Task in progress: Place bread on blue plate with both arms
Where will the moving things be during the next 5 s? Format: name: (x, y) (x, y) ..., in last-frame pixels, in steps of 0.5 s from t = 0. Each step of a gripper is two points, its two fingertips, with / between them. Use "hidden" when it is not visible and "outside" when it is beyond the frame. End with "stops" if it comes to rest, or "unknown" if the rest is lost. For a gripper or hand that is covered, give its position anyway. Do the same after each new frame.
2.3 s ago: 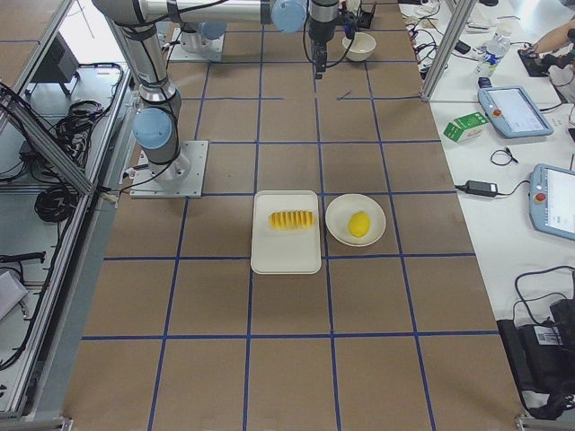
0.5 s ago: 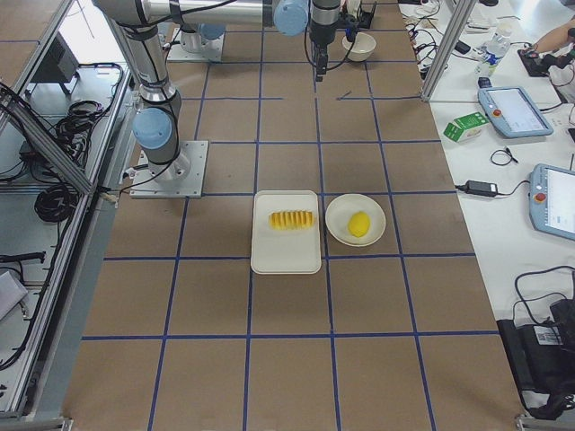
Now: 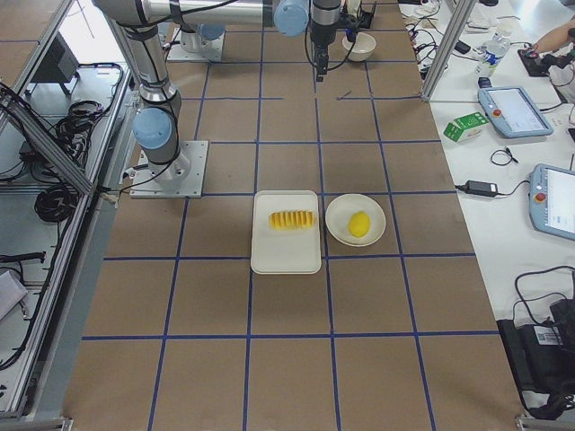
ridged yellow bread: (292, 219) (292, 219) (292, 219) (292, 219) (292, 219) (292, 219) (293, 219) (293, 220) (295, 219) (304, 213) (315, 171)
blue plate: hidden hidden hidden hidden hidden (310, 13) (312, 34) (314, 59) (316, 81) (317, 91) (317, 91)
robot's left gripper: outside outside outside outside outside outside (303, 14)/(303, 14) (303, 34)/(303, 34) (308, 61)/(308, 61) (306, 72)/(306, 72) (308, 51)/(313, 57)
robot's right gripper: (317, 63)/(319, 80) (317, 63)/(318, 81) (319, 69)/(320, 87) (316, 99)/(316, 118) (307, 151)/(307, 172) (295, 188)/(297, 209) (290, 201)/(293, 223) (288, 207)/(291, 228) (294, 218)/(295, 226) (305, 209)/(306, 212) (318, 175)/(319, 177)

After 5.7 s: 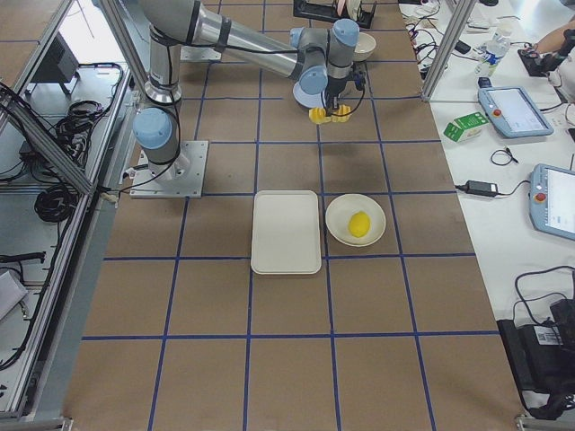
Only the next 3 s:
ridged yellow bread: (330, 114) (325, 108) (320, 101) (317, 97) stops
robot's left gripper: outside/(296, 2) outside outside outside stops
robot's right gripper: (328, 114)/(328, 116) (322, 91)/(322, 93) (318, 87)/(318, 89) (318, 80)/(318, 92) (326, 65)/(325, 81) (333, 67)/(334, 83) (320, 70)/(321, 88)

